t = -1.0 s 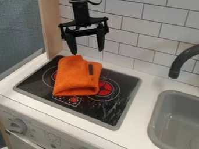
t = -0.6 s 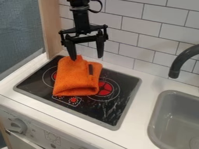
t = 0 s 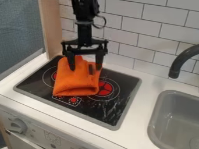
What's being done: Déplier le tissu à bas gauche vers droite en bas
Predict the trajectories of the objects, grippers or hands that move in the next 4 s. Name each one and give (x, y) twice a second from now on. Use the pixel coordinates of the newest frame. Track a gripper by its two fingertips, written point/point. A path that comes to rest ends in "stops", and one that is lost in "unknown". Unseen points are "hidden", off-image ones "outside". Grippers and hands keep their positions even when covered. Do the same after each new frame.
orange cloth: (77, 77) (77, 77) (77, 77) (77, 78) (72, 79) (61, 79) (51, 81) (48, 82) (48, 82)
black robot gripper: (72, 71)/(98, 70) (80, 75)/(96, 75) (86, 76)/(92, 76) (77, 68)/(82, 68) (59, 66)/(65, 65) (30, 73)/(36, 72) (9, 81)/(16, 80) (1, 83)/(21, 81) (0, 84)/(22, 82)

